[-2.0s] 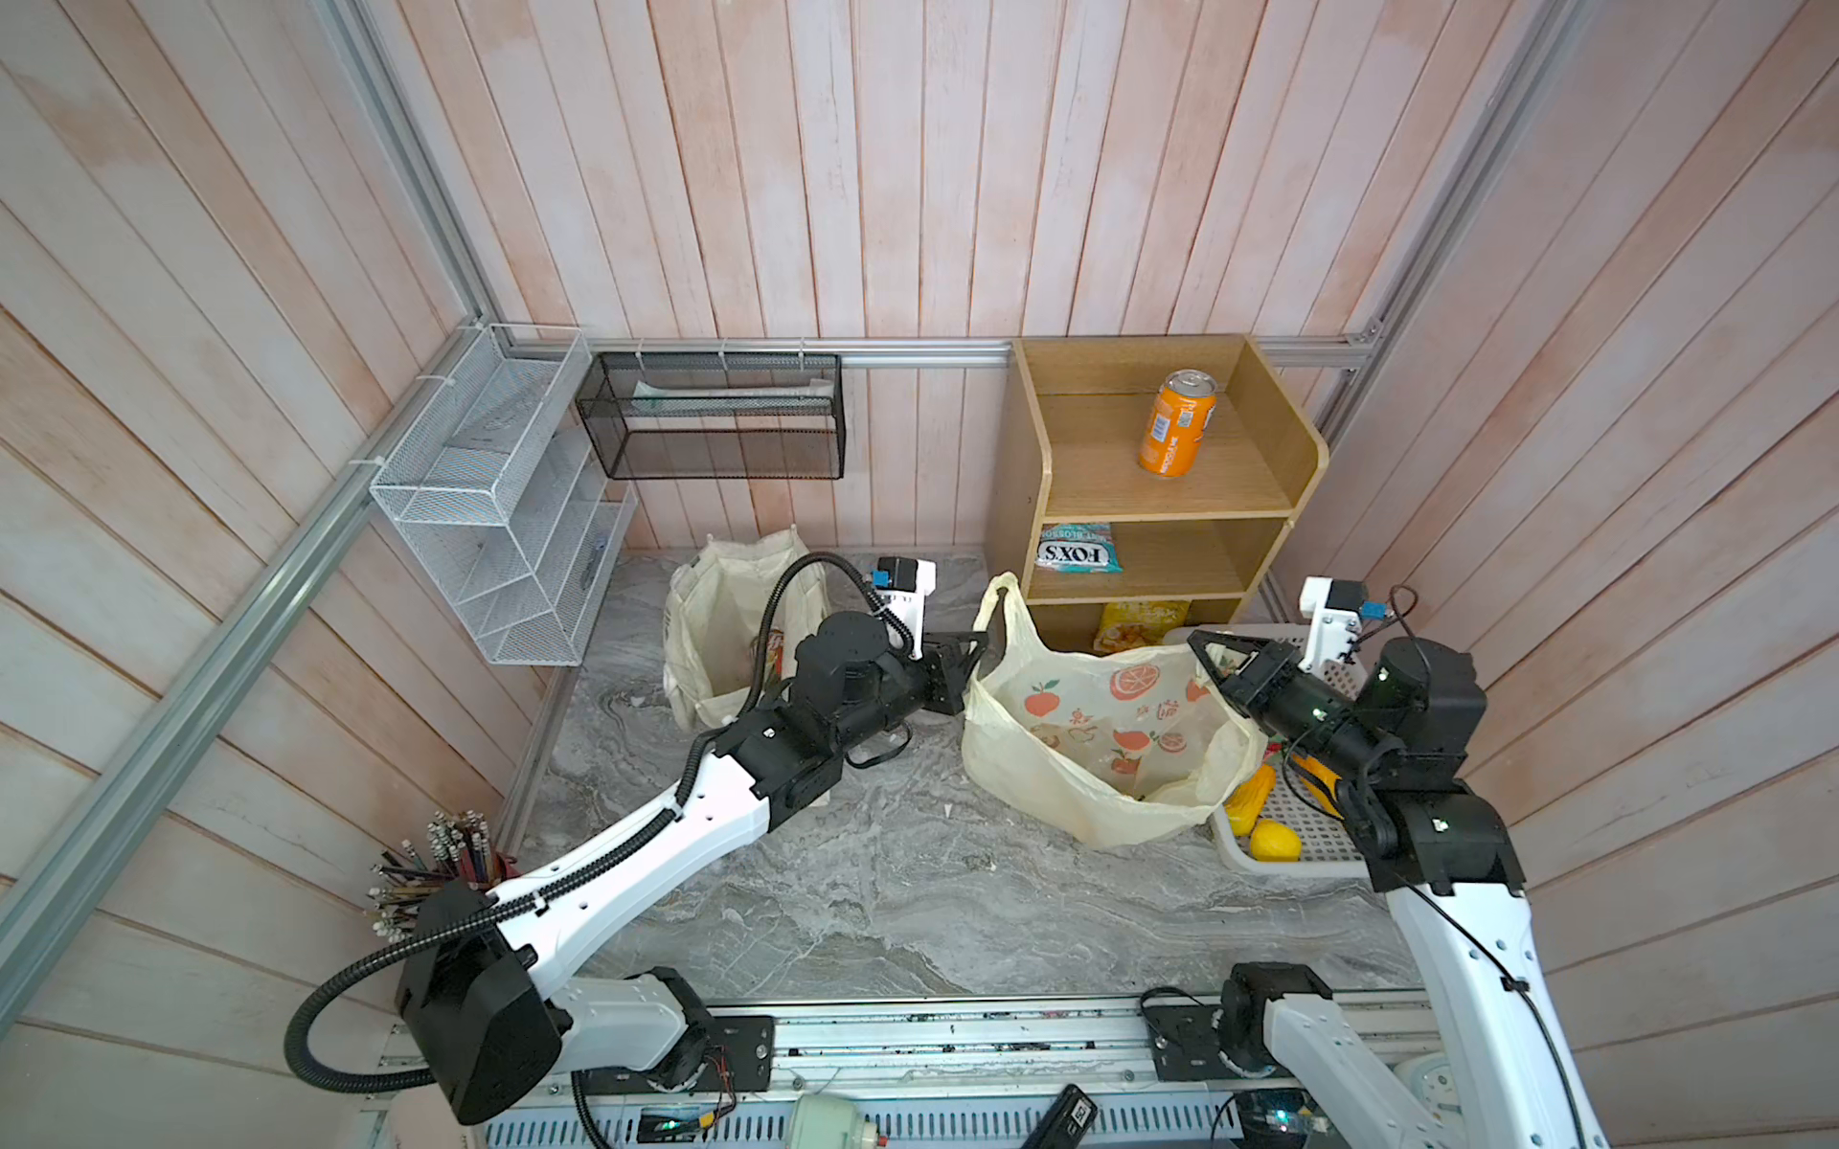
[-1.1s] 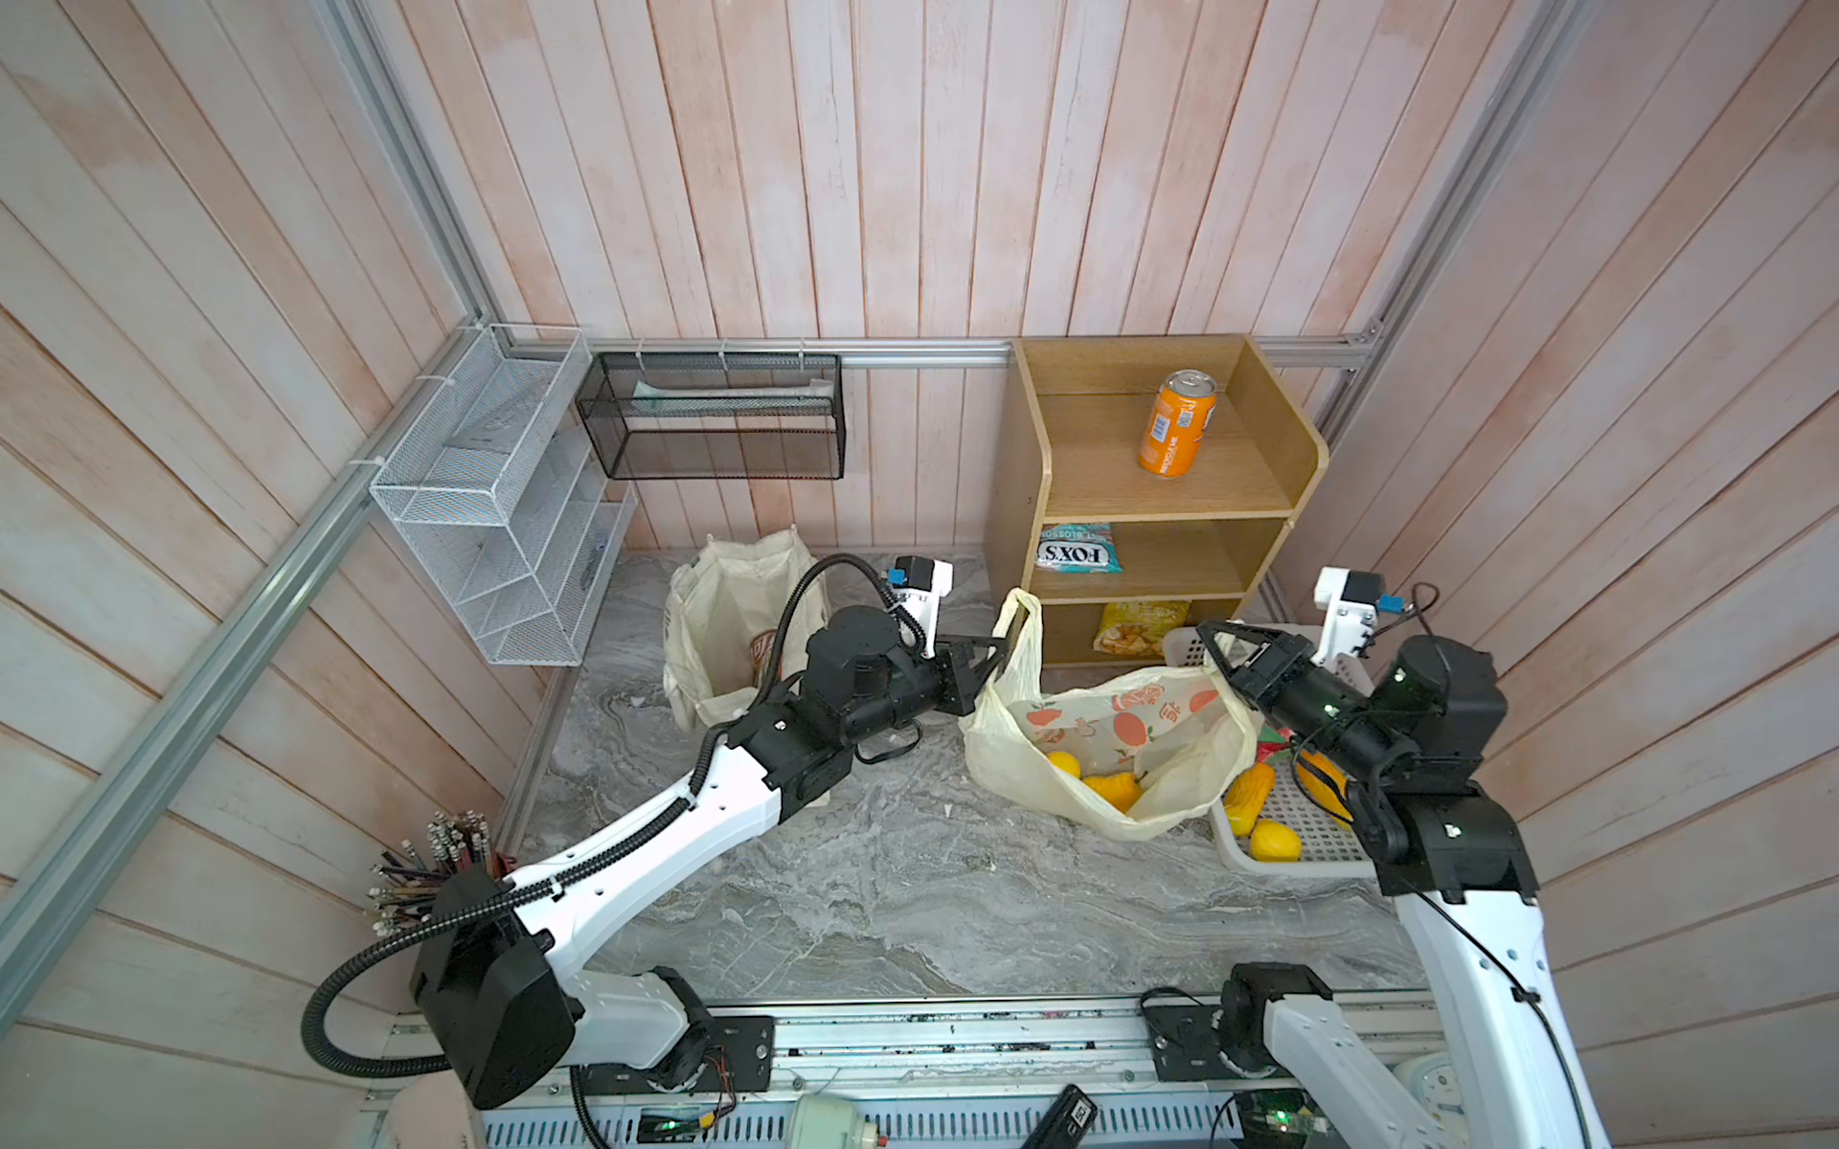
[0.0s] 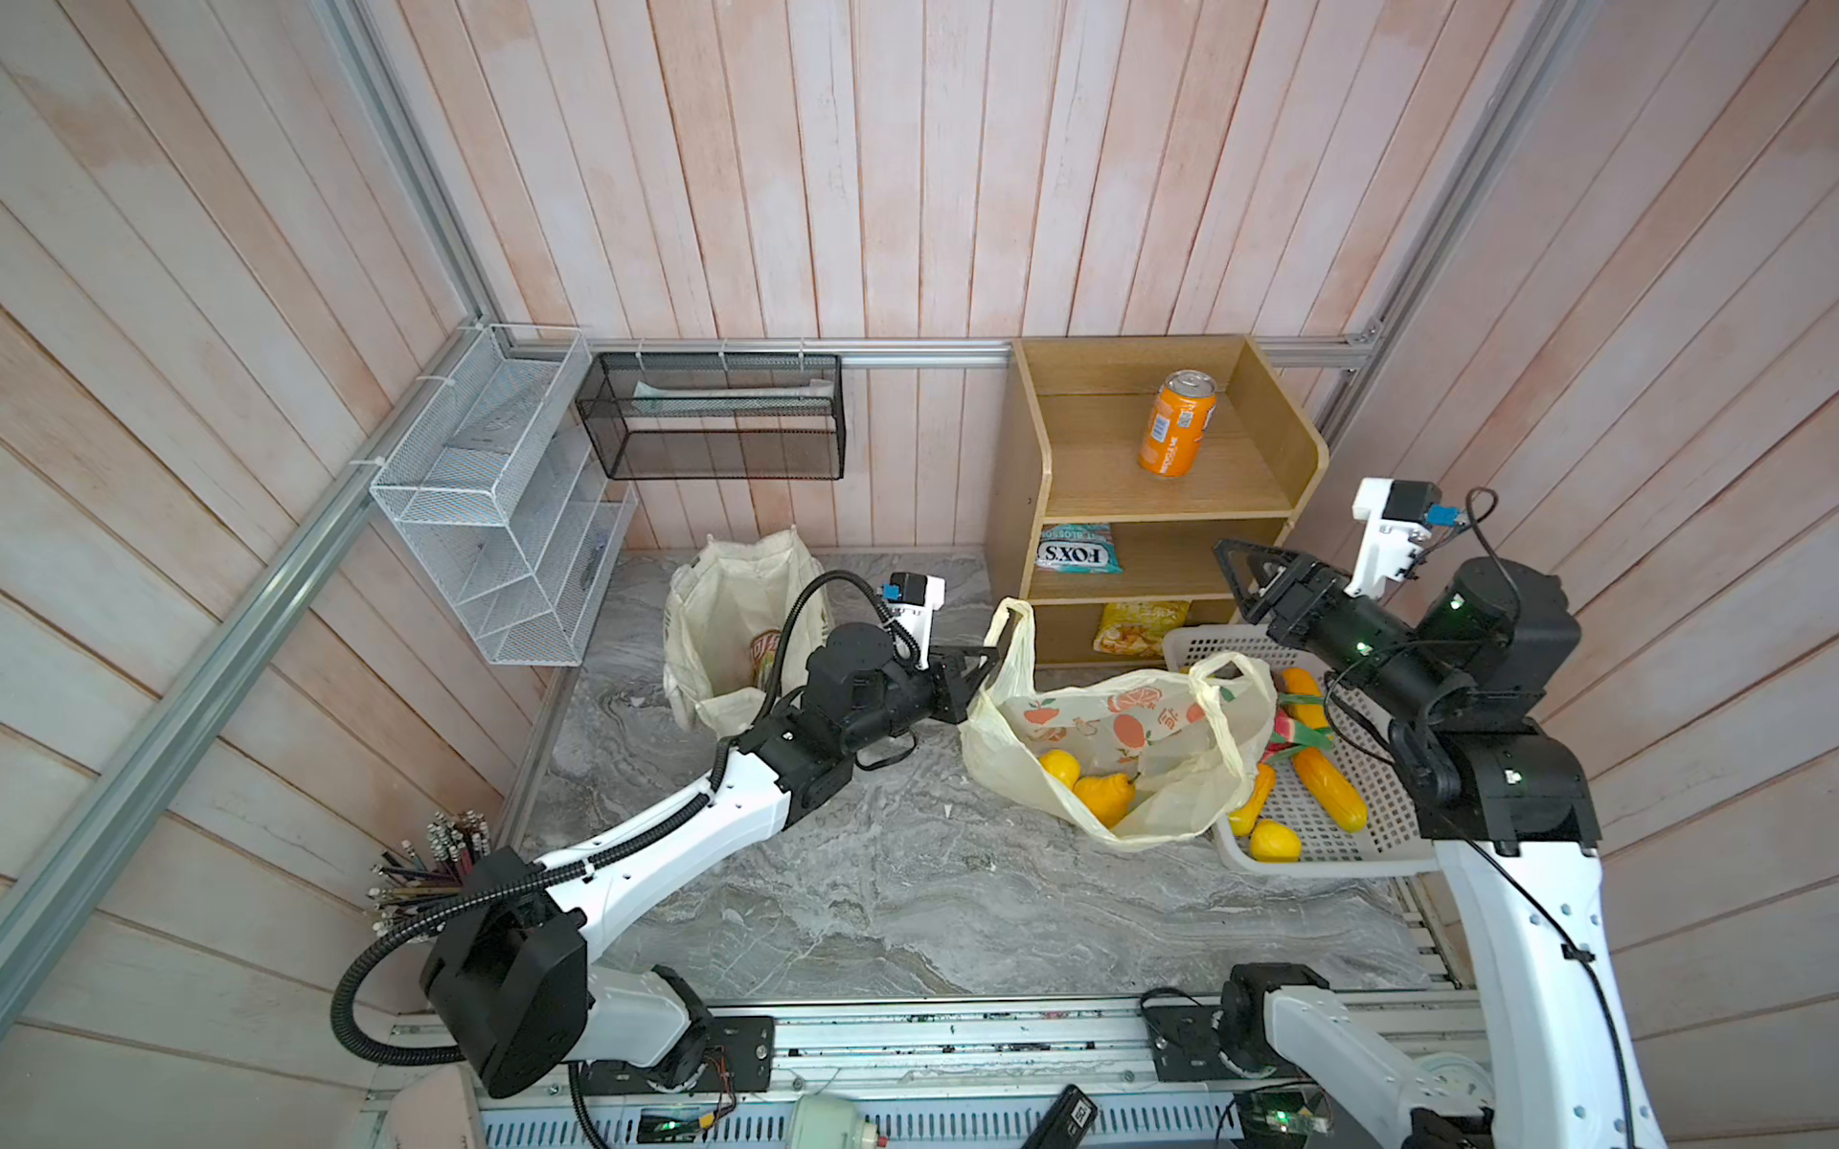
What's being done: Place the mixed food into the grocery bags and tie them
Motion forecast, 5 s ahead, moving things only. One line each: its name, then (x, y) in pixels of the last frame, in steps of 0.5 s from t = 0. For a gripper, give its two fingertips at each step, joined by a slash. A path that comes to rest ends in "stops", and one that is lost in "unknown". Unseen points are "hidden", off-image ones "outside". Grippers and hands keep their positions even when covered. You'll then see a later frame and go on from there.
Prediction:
pale yellow plastic bag of fruit: (1112, 744) (1109, 758) (1119, 756) (1121, 753) (1114, 766) (1106, 781) (1103, 790) (1075, 807) (1051, 820) stops
robot's left gripper: (997, 655)/(997, 655) (992, 619)/(992, 619) (1007, 624)/(1007, 624) (1029, 627)/(1029, 627) (968, 614)/(1003, 633) (1028, 613)/(1058, 648) (1070, 637)/(1070, 637) (1061, 643)/(1061, 643) (1030, 658)/(1030, 658) stops
robot's right gripper: (1218, 543)/(1248, 555) (1058, 580)/(1087, 577) (1014, 584)/(1046, 579) (1003, 565)/(1007, 565) (1017, 545)/(1019, 545) (1000, 564)/(1001, 564) (1001, 563)/(1001, 563) (1002, 550)/(1003, 550) (1008, 548)/(1032, 543) (968, 575)/(1006, 572) (963, 569)/(964, 568)

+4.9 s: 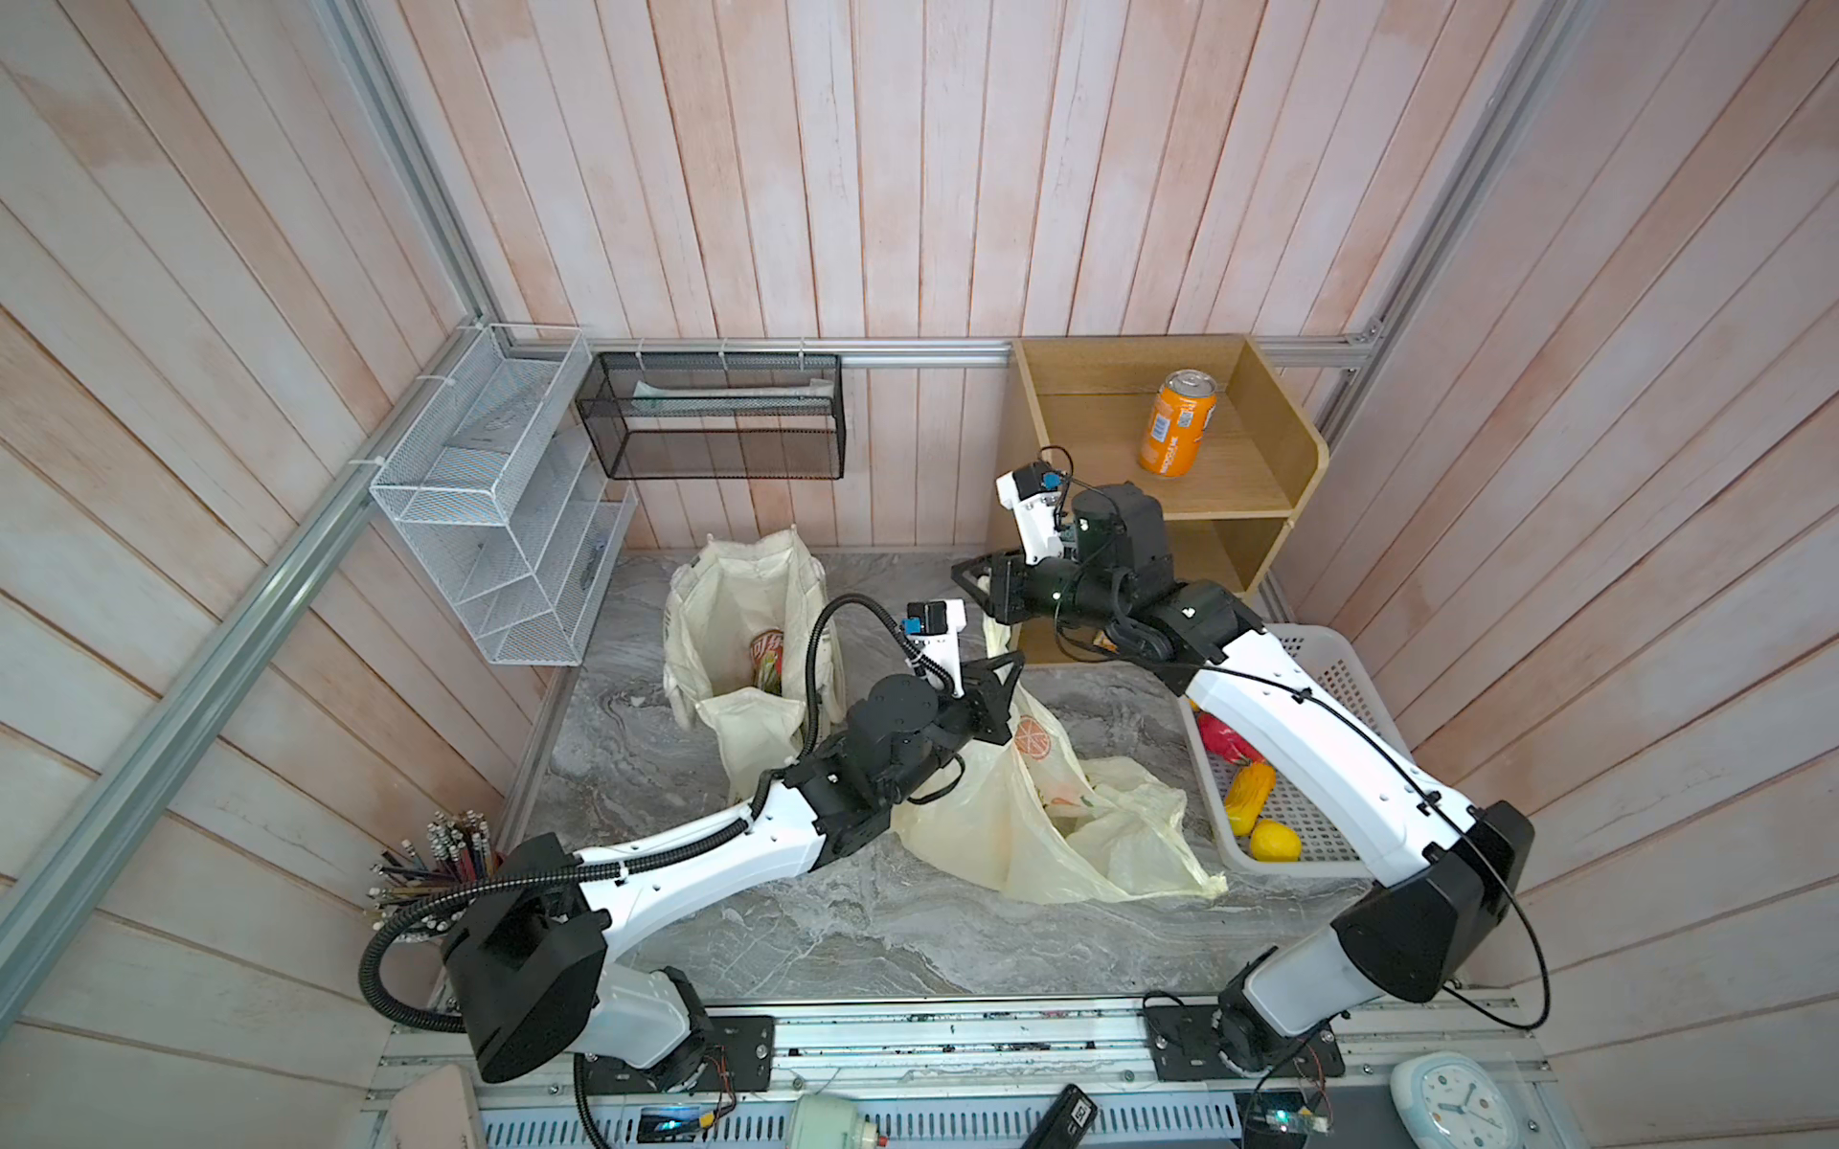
pale yellow plastic bag of fruit: (1046, 813) (1037, 799) (1044, 807) (1045, 811) (1043, 805) (1039, 795) (1005, 751) (997, 741) (997, 741) (1046, 721) (1023, 719)
robot's left gripper: (1021, 658)/(1021, 658) (965, 651)/(1001, 661) (997, 649)/(1022, 681) (1036, 637)/(1054, 672) (1039, 685)/(1046, 702) (1030, 682)/(1030, 682) (960, 629)/(960, 629) (958, 626)/(958, 626) (958, 626)/(958, 626) (967, 628)/(967, 628) (974, 624)/(974, 624)
robot's right gripper: (954, 570)/(971, 567) (980, 558)/(982, 558) (980, 566)/(980, 565) (977, 572)/(977, 572) (978, 570)/(979, 569) (982, 569)/(997, 557) (1113, 606)/(1158, 598) (1160, 632)/(1216, 644) (1163, 647)/(1202, 662) (1204, 552)/(1206, 552) (1191, 616)/(1193, 617)

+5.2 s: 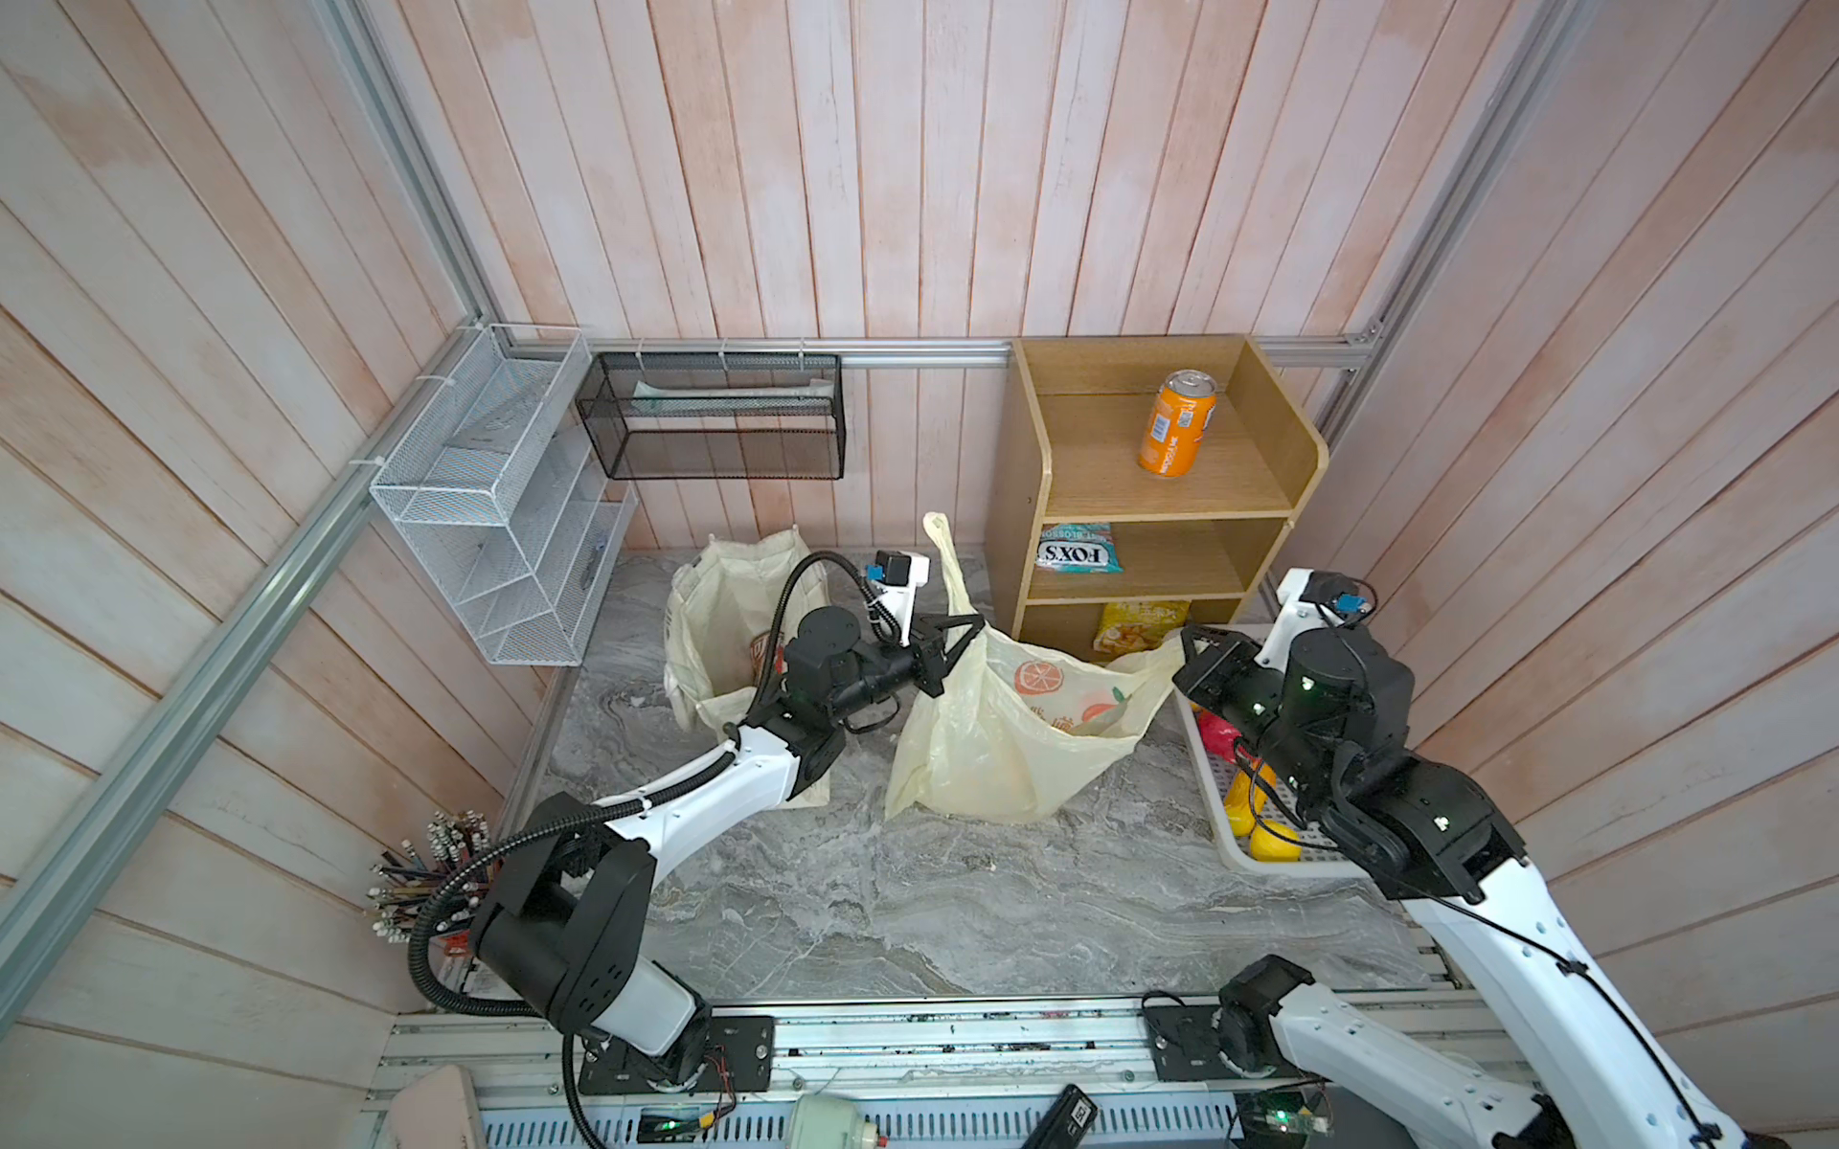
pale yellow plastic bag of fruit: (1014, 718) (1014, 730) (1017, 741) stops
robot's left gripper: (981, 620)/(981, 620) (1018, 633)/(1018, 633) (1012, 647)/(1012, 647) (1018, 652)/(1018, 652) (1020, 662)/(1020, 662) stops
robot's right gripper: (1187, 628)/(1189, 629) (1148, 611)/(1149, 612) (1099, 576)/(1101, 577) (1067, 573)/(1068, 573) (1012, 611)/(1014, 611) (997, 641)/(998, 640) (991, 635)/(992, 635) (984, 643)/(985, 643) (980, 641)/(982, 641) (981, 627)/(1005, 622) (1026, 571)/(1051, 572)

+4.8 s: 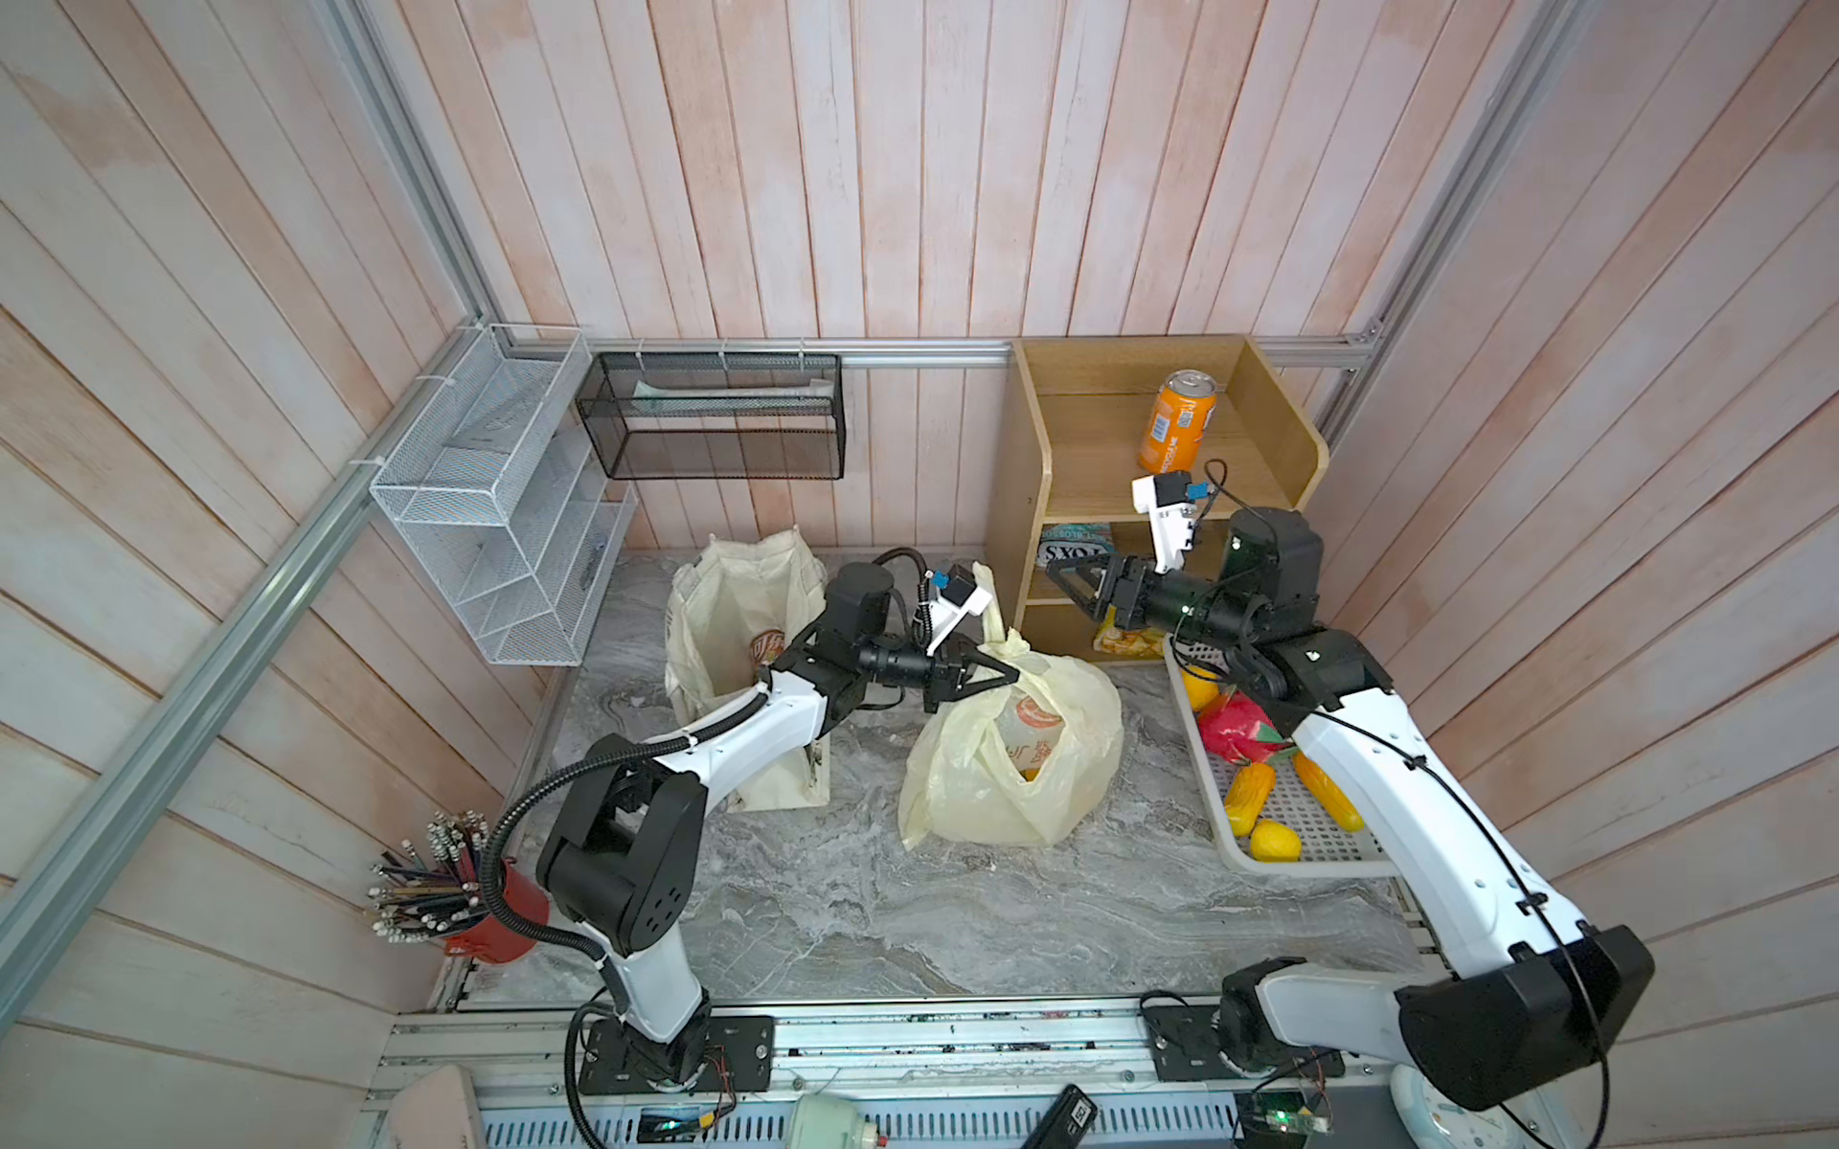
robot's right gripper: (1047, 568)/(1074, 568) (994, 583)/(1015, 585) (978, 569)/(979, 569) (1030, 590)/(1031, 590) (1009, 658)/(1009, 657) (1025, 670)/(1026, 670) (1022, 673)/(1023, 673) (1013, 681)/(1013, 681) (1011, 682)/(1011, 682) (1049, 676)/(1065, 680) (1054, 656)/(1061, 676)

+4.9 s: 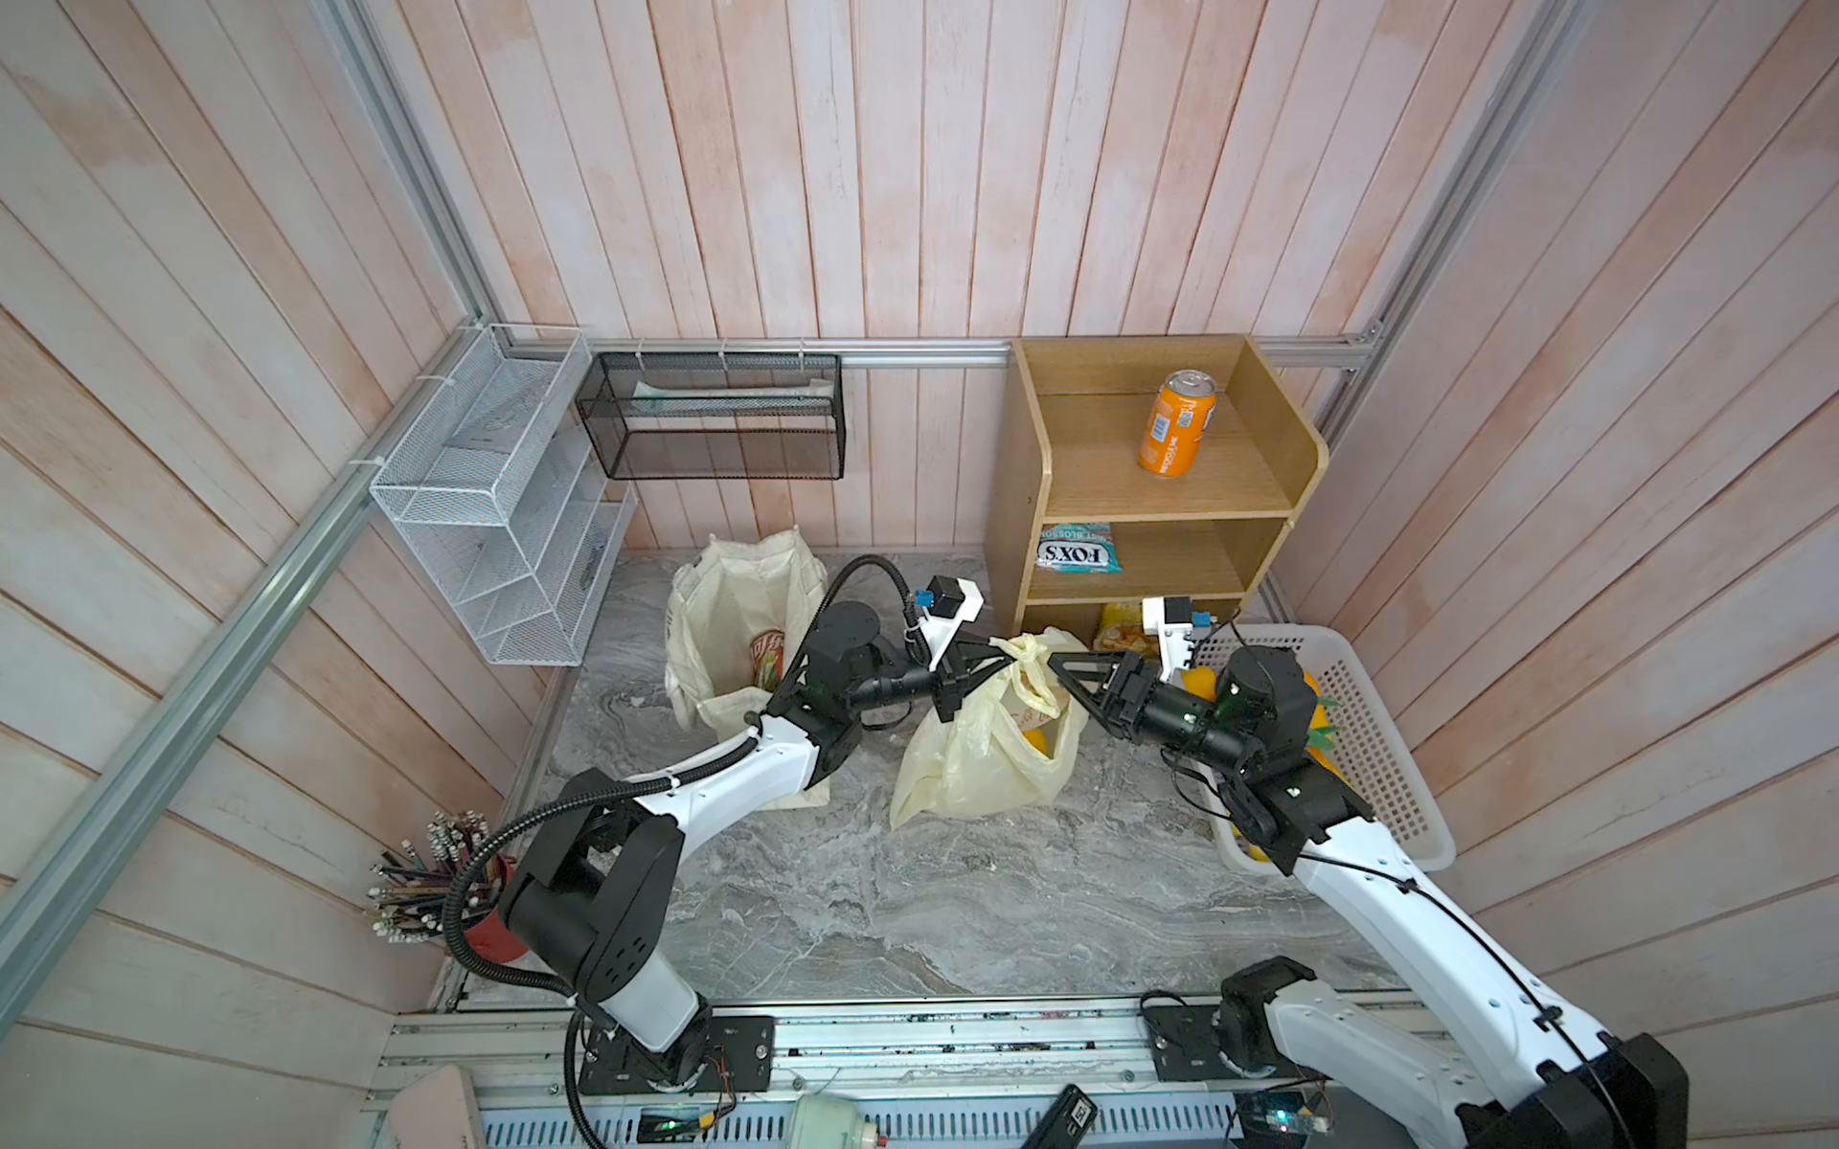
robot's right gripper: (1052, 659)/(1062, 676) (1051, 651)/(1051, 676) (1032, 640)/(1030, 667) (1024, 631)/(1020, 660) (1021, 629)/(1017, 658) (1085, 631)/(1079, 655) (1034, 653)/(1031, 682) (1027, 644)/(1025, 673) (1029, 639)/(1024, 670) (1054, 666)/(1053, 692) (1040, 689)/(1043, 705)

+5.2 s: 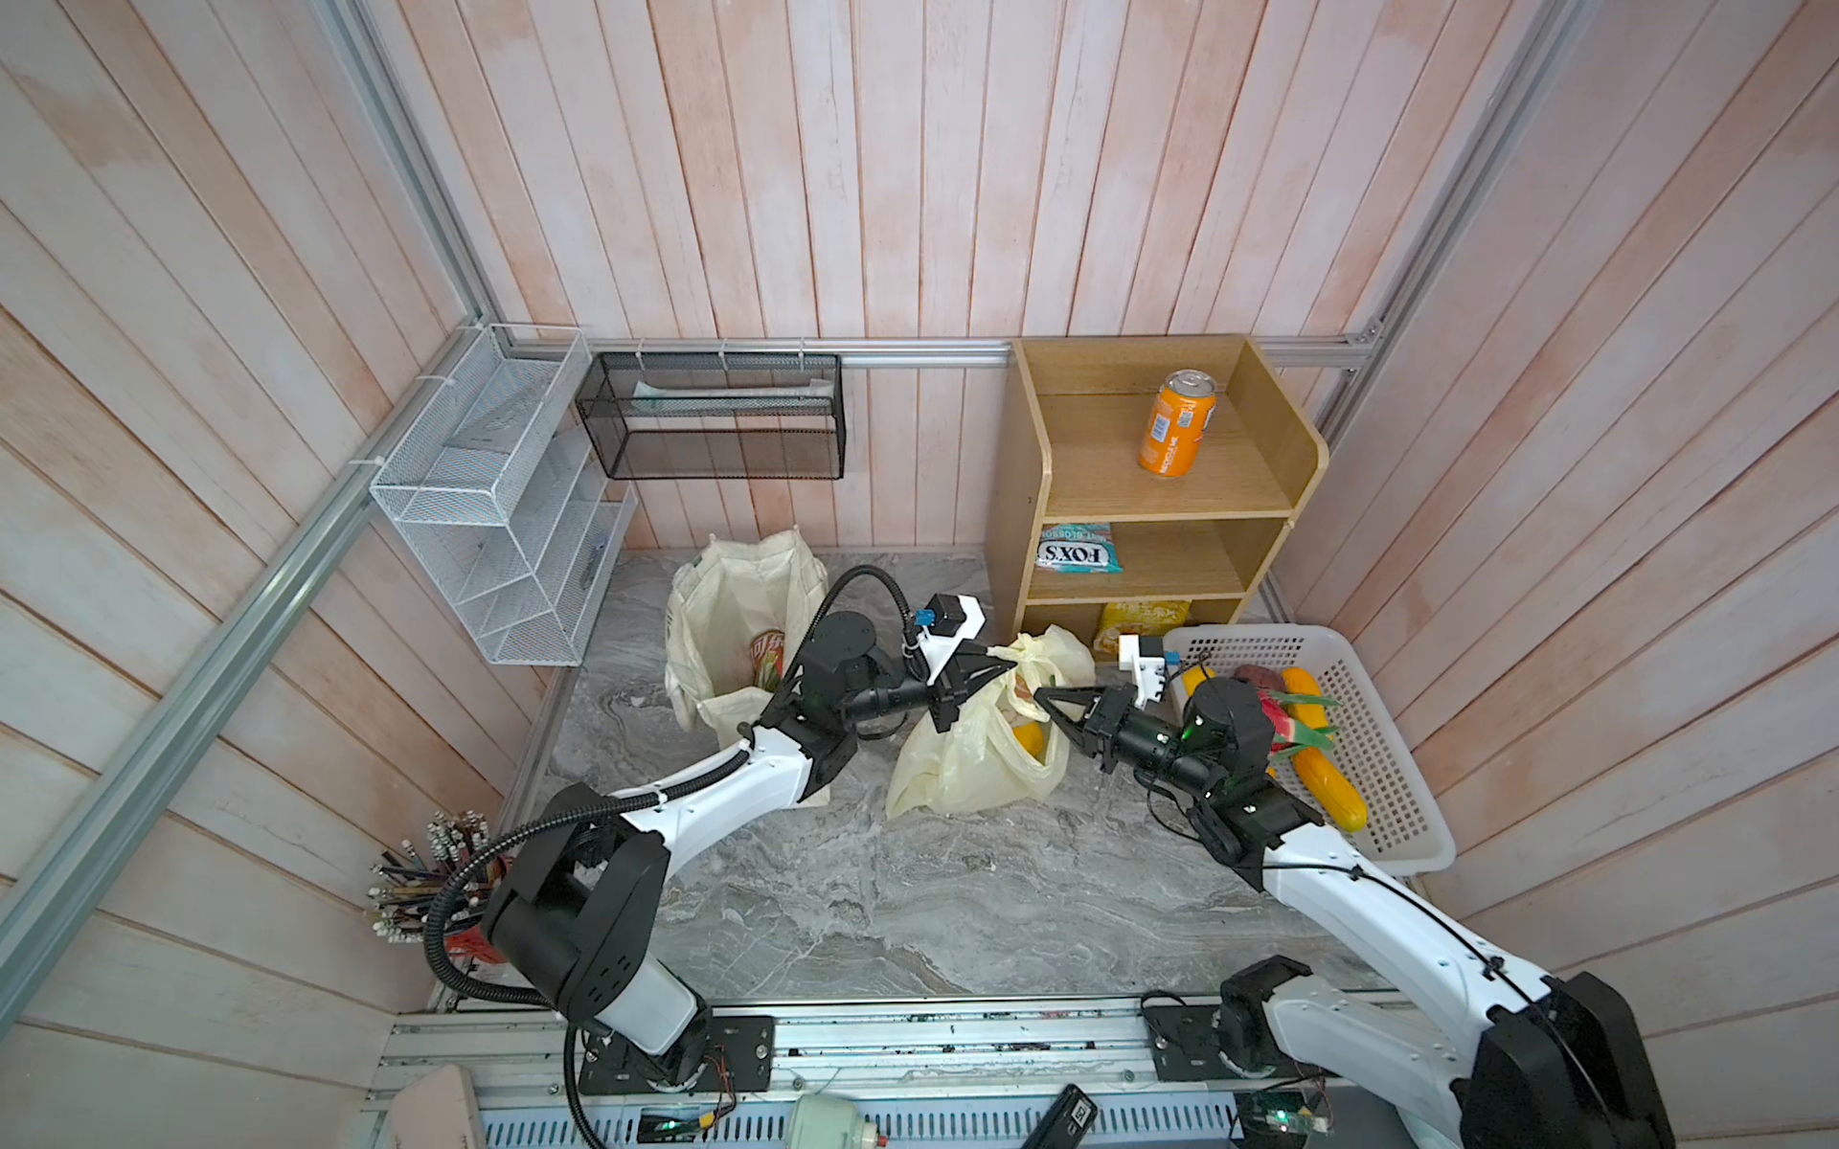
robot's right gripper: (1038, 692)/(1038, 694) (1008, 654)/(1008, 654) (1001, 622)/(1001, 623) (1041, 678)/(1041, 679) (1025, 706)/(1026, 706) (1012, 706)/(1012, 706) (1059, 679)/(1073, 689) (1032, 645)/(1046, 660) (1032, 673)/(1035, 676) (1029, 667)/(1038, 679) (1035, 645)/(1041, 664)

